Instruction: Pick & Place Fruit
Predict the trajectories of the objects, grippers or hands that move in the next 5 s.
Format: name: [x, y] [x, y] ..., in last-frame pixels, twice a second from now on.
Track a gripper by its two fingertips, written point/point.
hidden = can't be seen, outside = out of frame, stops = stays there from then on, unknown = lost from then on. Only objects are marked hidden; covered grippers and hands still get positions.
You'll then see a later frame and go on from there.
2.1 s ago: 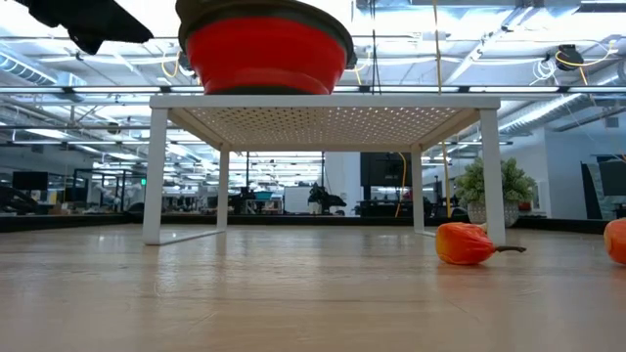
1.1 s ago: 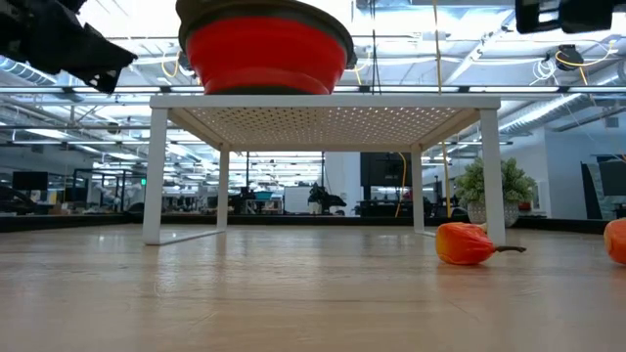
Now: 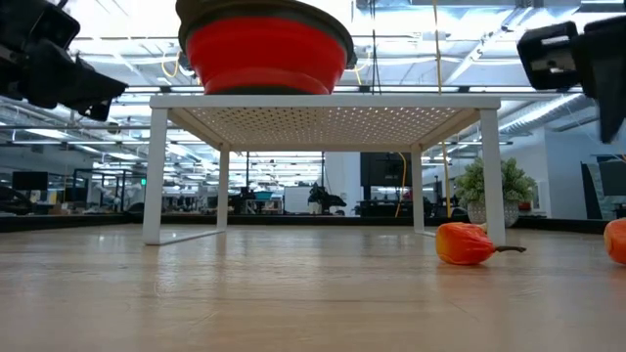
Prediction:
robot's right gripper: outside/[598, 140] outside/[609, 176] outside/[592, 171] outside/[611, 168] outside outside outside/[593, 197] outside/[580, 229] outside/[595, 245] outside/[595, 220] outside

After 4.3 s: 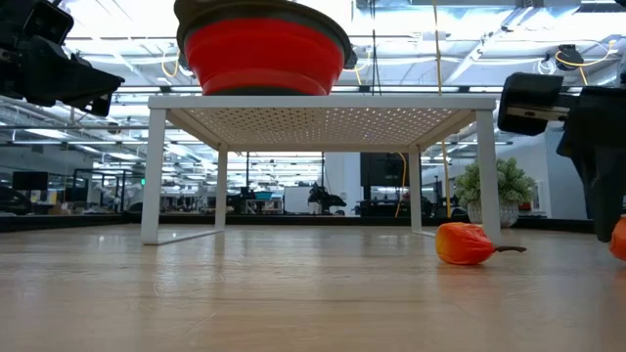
orange-red pear: [624, 238] hidden hidden hidden hidden hidden hidden hidden [331, 5] hidden hidden
robot's right gripper: outside/[604, 244] outside outside outside outside outside outside outside [322, 16]/[321, 21] [315, 32]/[314, 36] [317, 33]/[315, 39]

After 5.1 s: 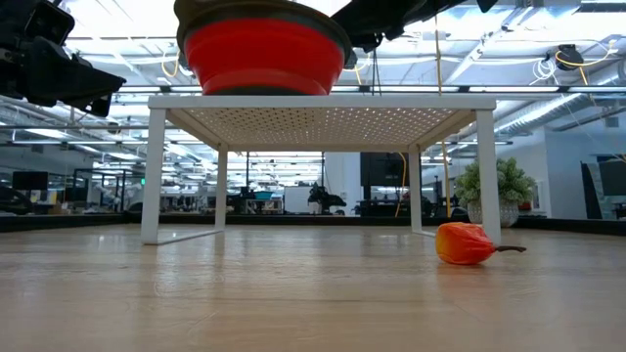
robot's left gripper: [121, 83]/[118, 82] [121, 84]/[118, 82] [121, 83]/[118, 82] [121, 83]/[118, 82] [121, 83]/[118, 82] [121, 83]/[118, 82] [125, 85]/[122, 83] [133, 89]/[132, 88] stops
robot's right gripper: [317, 33]/[315, 40] [317, 33]/[315, 40] [364, 22]/[357, 27] outside outside outside outside outside outside outside outside

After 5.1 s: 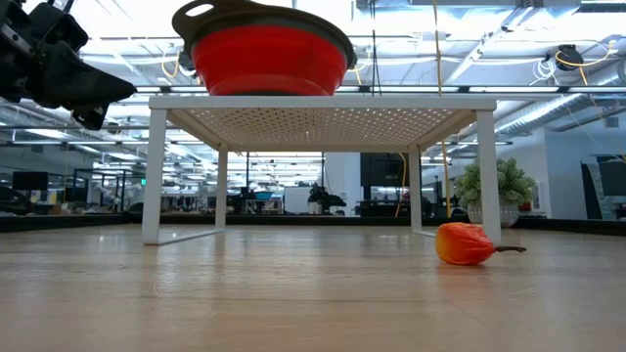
robot's left gripper: [133, 89]/[132, 88] [133, 89]/[132, 88] [134, 89]/[132, 88] [133, 77]/[131, 75] [125, 25]/[122, 22] outside outside outside outside outside outside

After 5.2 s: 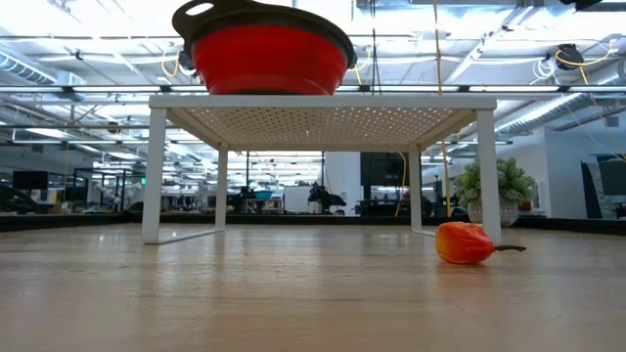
robot's left gripper: outside outside outside outside outside outside outside [263, 25]/[268, 18] [259, 46]/[266, 39] [264, 61]/[270, 54] [265, 69]/[272, 63]

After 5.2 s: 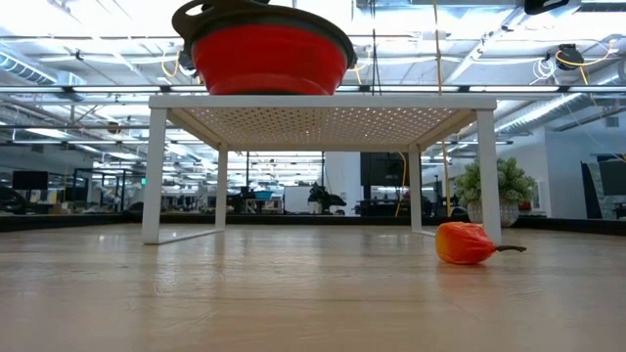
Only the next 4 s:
orange-red pear: [466, 243] [466, 243] [466, 243] [466, 243] [466, 243] [466, 243] [466, 243] [463, 243] [449, 241]
robot's left gripper: [265, 69]/[272, 63] [263, 71]/[275, 61] [255, 39]/[265, 29] [251, 15]/[252, 14] [230, 1]/[230, 1] [185, 10]/[185, 10] [176, 3]/[175, 2] stops
robot's right gripper: outside outside outside outside outside [565, 60]/[565, 60] [533, 164]/[506, 151] [515, 170]/[450, 137] [467, 224]/[411, 190]

